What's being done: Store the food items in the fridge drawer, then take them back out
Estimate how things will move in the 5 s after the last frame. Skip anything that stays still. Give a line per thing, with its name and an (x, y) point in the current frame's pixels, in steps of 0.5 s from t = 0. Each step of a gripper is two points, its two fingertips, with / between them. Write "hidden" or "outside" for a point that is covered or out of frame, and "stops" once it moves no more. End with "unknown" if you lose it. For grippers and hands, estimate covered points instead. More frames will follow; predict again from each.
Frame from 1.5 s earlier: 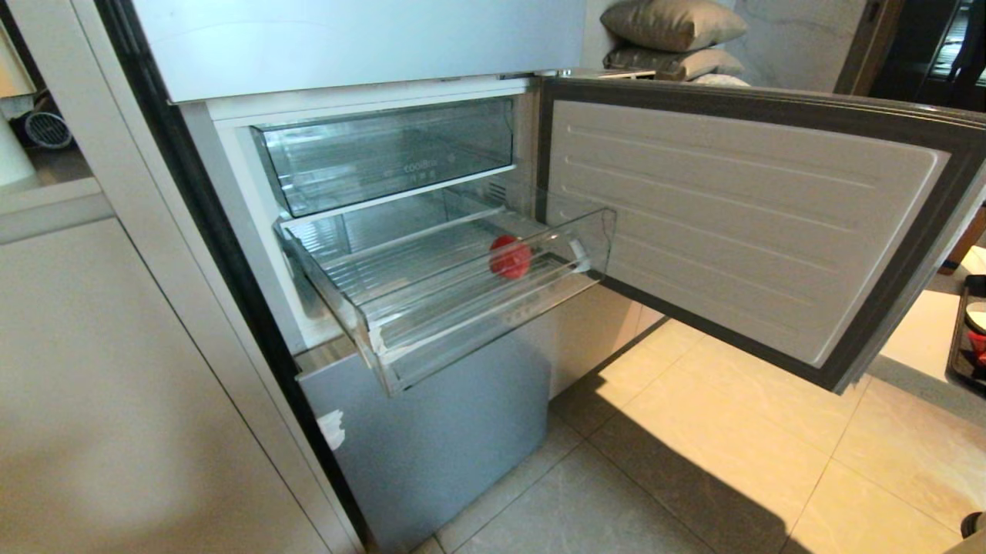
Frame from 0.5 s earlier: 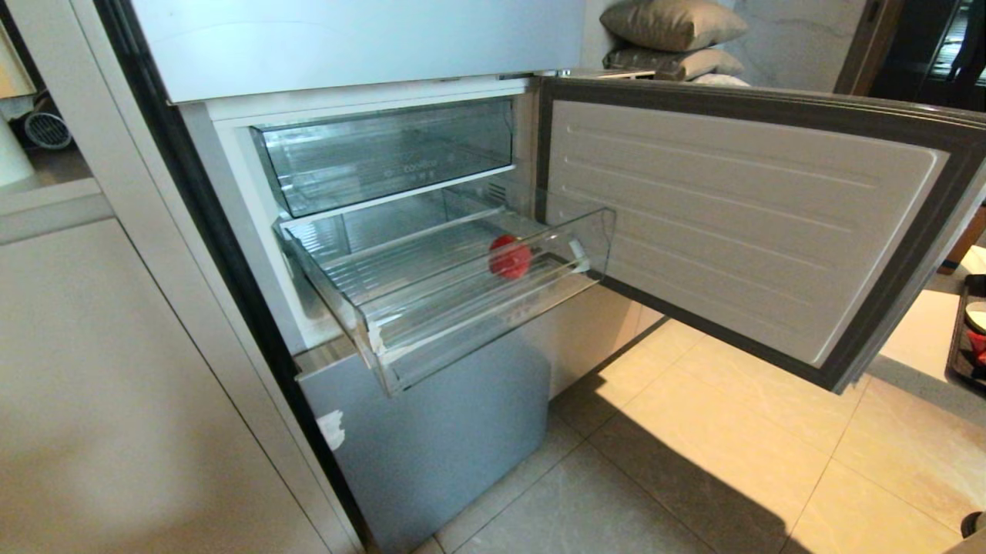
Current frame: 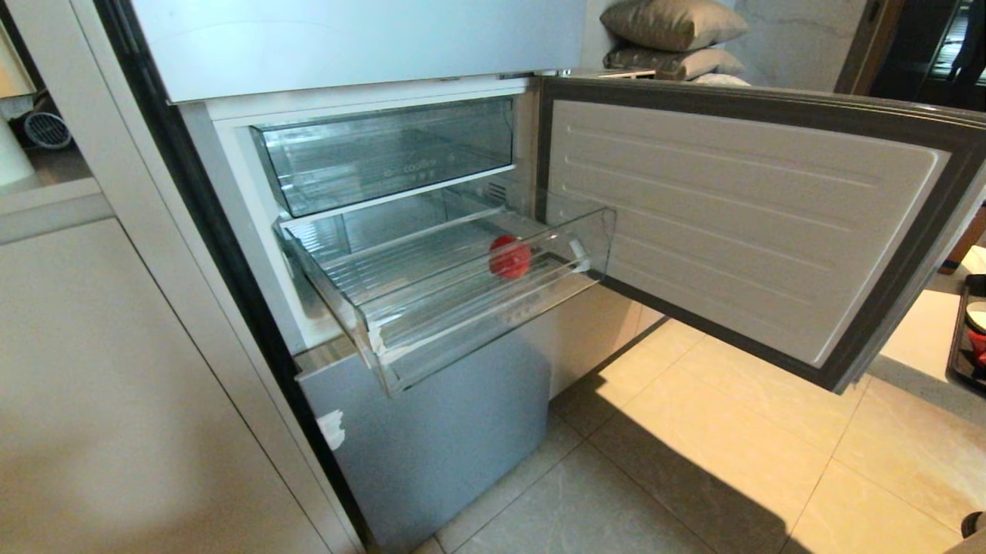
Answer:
red round fruit: (510, 257) (510, 257) (510, 257) (510, 257) (510, 257) (511, 257) (520, 258) (529, 258) (546, 259) (605, 263) (642, 281)
clear plastic fridge drawer: (445, 280) (445, 280) (445, 280) (445, 280) (445, 280) (446, 280) (456, 280) (467, 279) (484, 279) (546, 279) (579, 300)

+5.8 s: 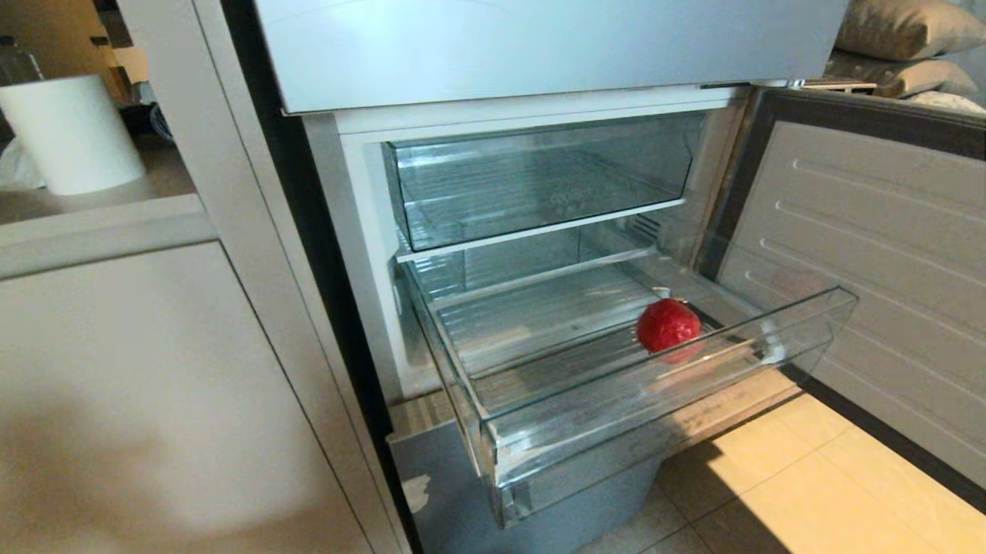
red round fruit: (669, 331) (661, 355) (653, 378) stops
clear plastic fridge drawer: (593, 365) (591, 387) (589, 409) stops
robot's right gripper: outside outside outside outside outside (808, 367)/(810, 367) (698, 357)/(707, 356) (650, 355)/(692, 348) (628, 365)/(679, 355) (618, 372)/(672, 362) (613, 382)/(668, 372)

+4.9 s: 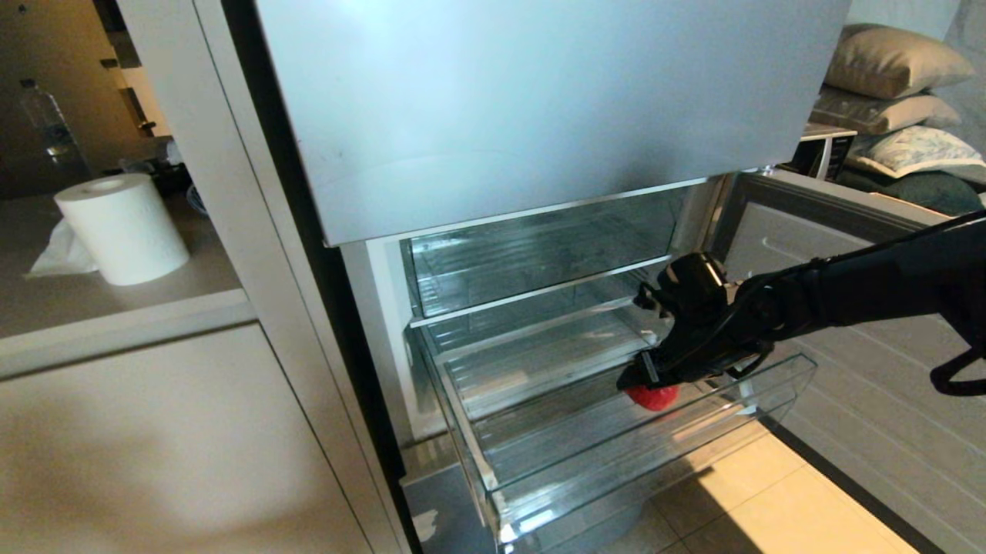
red round fruit: (652, 382) (651, 381) (649, 369) (675, 354) (712, 354) (820, 339) hidden (981, 548) hidden hidden hidden
clear plastic fridge drawer: (589, 412) (589, 412) (589, 412) (589, 412) (589, 412) (589, 412) (589, 412) (589, 412) (589, 412) (575, 412) (531, 415)
robot's right gripper: (613, 382)/(669, 372) (623, 384)/(665, 376) (622, 374)/(662, 366) (637, 352)/(681, 342) (680, 359)/(730, 346) (794, 335)/(858, 323) outside outside outside stops

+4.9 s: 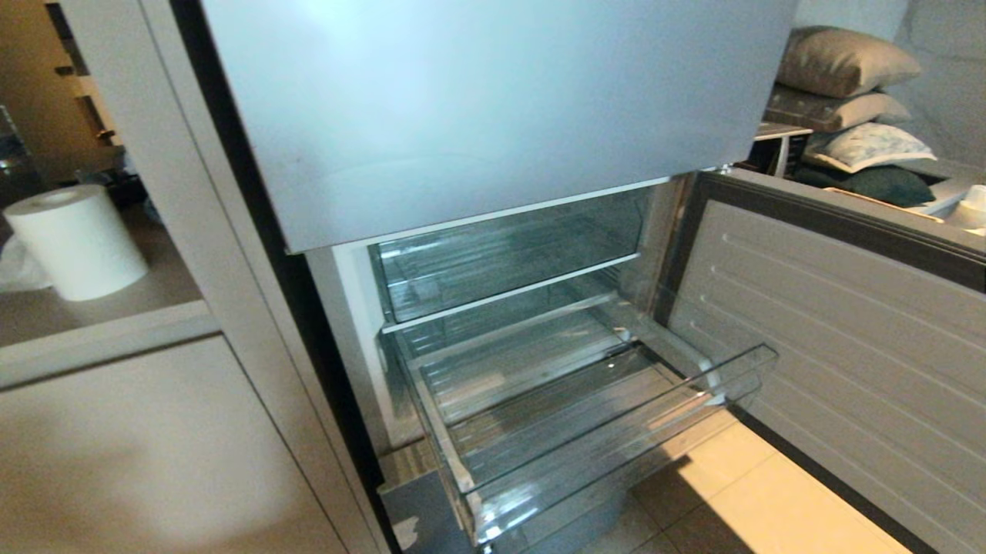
clear plastic fridge drawer: (562, 412) (448, 422) (393, 431) stops
robot's right gripper: outside outside outside outside outside outside outside outside outside (970, 351)/outside (951, 359)/outside

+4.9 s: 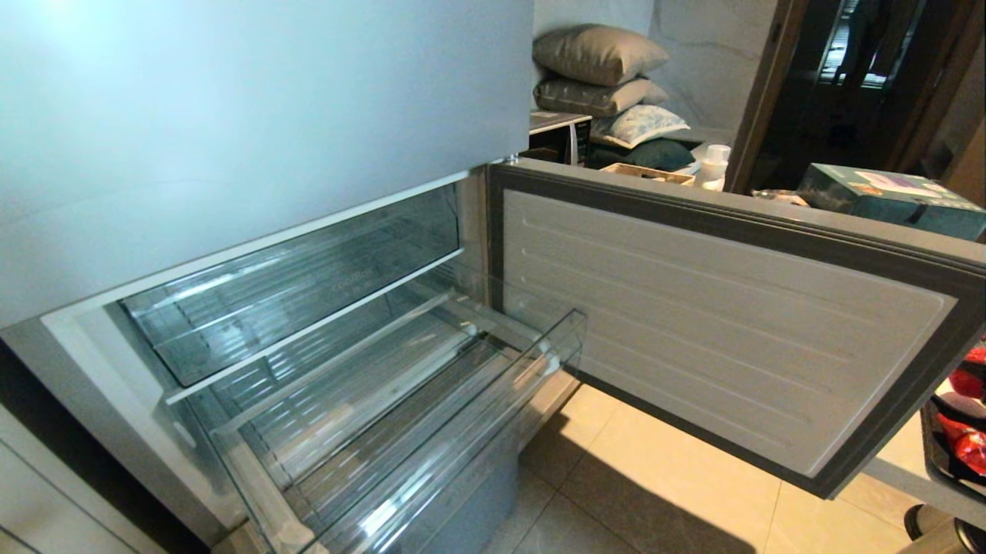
clear plastic fridge drawer: (393, 431) (393, 431) (393, 431) (393, 431) (393, 431) (393, 431) (393, 431) (393, 431) (432, 426) (547, 413) (590, 415)
robot's right gripper: (954, 358)/outside (930, 359)/(979, 382) (935, 356)/outside outside outside outside outside outside outside outside outside

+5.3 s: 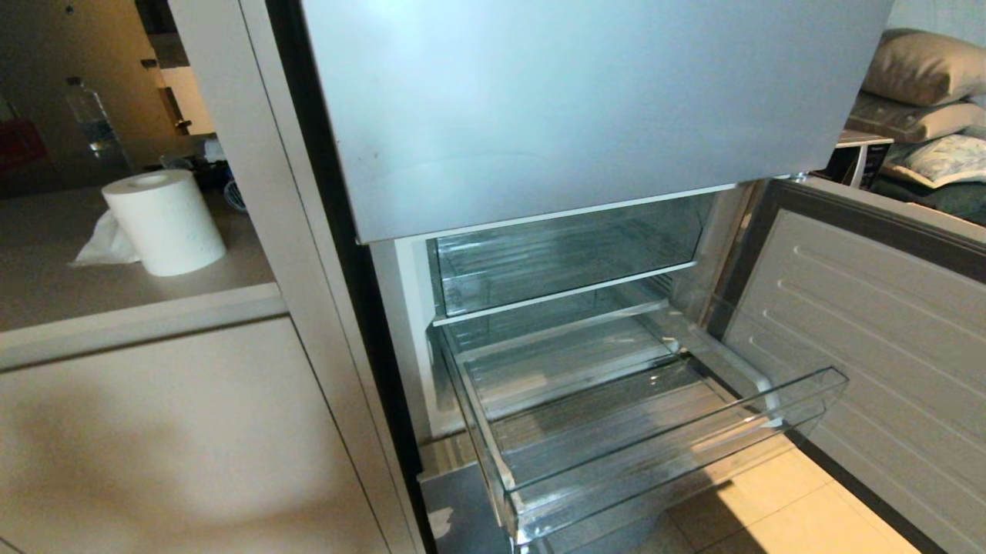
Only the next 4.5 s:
clear plastic fridge drawer: (613, 417) (613, 417) (596, 395) (572, 359) (559, 333) (558, 328) (558, 328) (558, 328) (558, 328) (556, 318)
robot's right gripper: outside (818, 503)/(820, 503) (722, 470)/(724, 470) (655, 353)/(656, 353) (662, 382)/(663, 382) (754, 420)/(755, 420) (935, 547)/(936, 546) outside outside outside

